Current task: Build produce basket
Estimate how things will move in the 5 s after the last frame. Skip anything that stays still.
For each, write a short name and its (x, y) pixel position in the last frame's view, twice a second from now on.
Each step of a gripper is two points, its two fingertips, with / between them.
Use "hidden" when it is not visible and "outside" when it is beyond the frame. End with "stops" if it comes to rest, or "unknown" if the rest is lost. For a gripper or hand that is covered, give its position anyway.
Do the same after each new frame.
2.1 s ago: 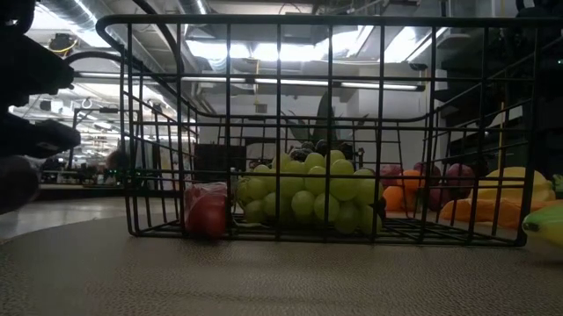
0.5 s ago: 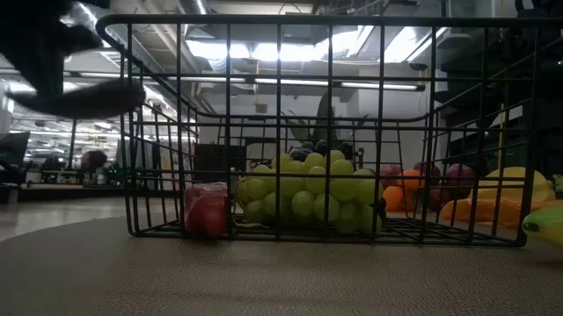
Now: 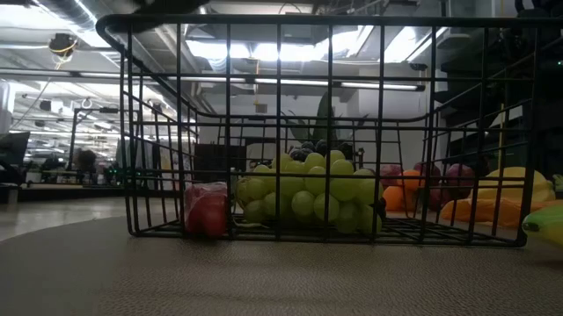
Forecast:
dark purple eggplant: (162, 7) hidden (389, 187) stops
robot's left gripper: (168, 7)/(168, 7) outside outside (156, 13)/outside outside outside outside outside outside outside outside

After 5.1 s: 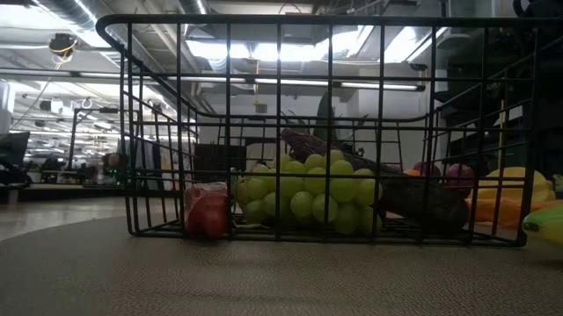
green cucumber: hidden hidden hidden hidden hidden (234, 32) (262, 154) stops
robot's left gripper: outside outside outside outside outside (281, 18)/(288, 11) (278, 33)/(286, 25) (186, 32)/(182, 24) (174, 26)/(171, 10) (152, 73)/(143, 60) (144, 84)/(129, 74)

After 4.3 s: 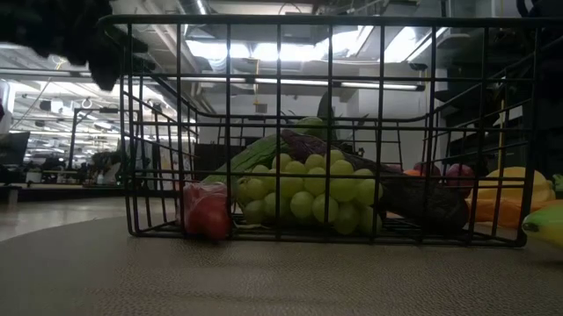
yellow bell pepper: (513, 190) (513, 190) (513, 190) (513, 190) (513, 190) (513, 190) (513, 190) (513, 190) (521, 189) (461, 90) (416, 26)
robot's left gripper: (156, 66)/(150, 52) (148, 83)/(138, 71) (141, 91)/(125, 82) stops
robot's right gripper: (444, 83)/(426, 112) (444, 83)/(426, 111) (444, 83)/(426, 111) outside/(456, 26) (455, 51)/(456, 77) (476, 149)/(489, 162) (485, 191)/(502, 191) (475, 207)/(491, 201) (489, 199)/(490, 198) (437, 89)/(438, 89) outside

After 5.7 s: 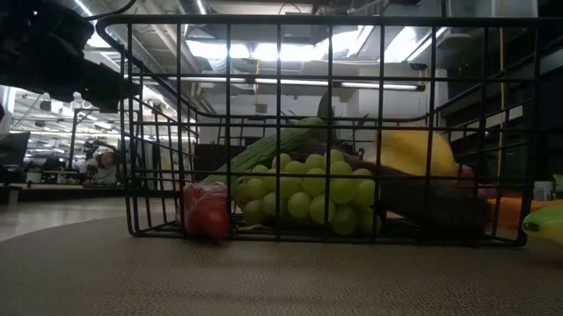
yellow bell pepper: (416, 158) (422, 176) stops
yellow banana bunch: (552, 225) (552, 225) (552, 225) (552, 225) (551, 225) (549, 224) hidden hidden hidden hidden (362, 4)
robot's right gripper: outside/(379, 1) (471, 46)/(472, 65) (521, 83)/(525, 94) outside outside outside outside outside outside outside (331, 12)/(337, 13)

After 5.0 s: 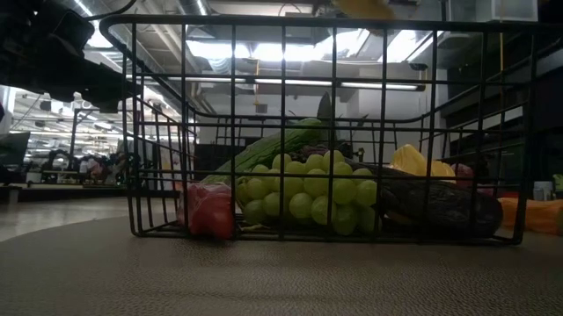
yellow banana bunch: (362, 4) (362, 6) (377, 13) (379, 15) (378, 15) (361, 18) (299, 94) (264, 145) stops
robot's right gripper: (331, 12)/(337, 13) (335, 12)/(338, 23) (363, 17)/(355, 37) (355, 7)/(345, 33) (355, 8)/(344, 33) (347, 16)/(337, 38) (346, 17)/(335, 52) (419, 46)/(406, 77) outside/(421, 28) outside outside

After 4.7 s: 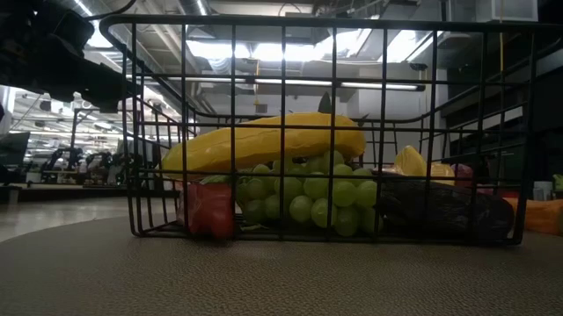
robot's right gripper: outside outside outside outside outside (430, 41)/(434, 51) (411, 99)/(421, 99) (412, 125)/(421, 126) (412, 126)/(423, 126) (467, 116)/(470, 120) (471, 175)/(483, 185)

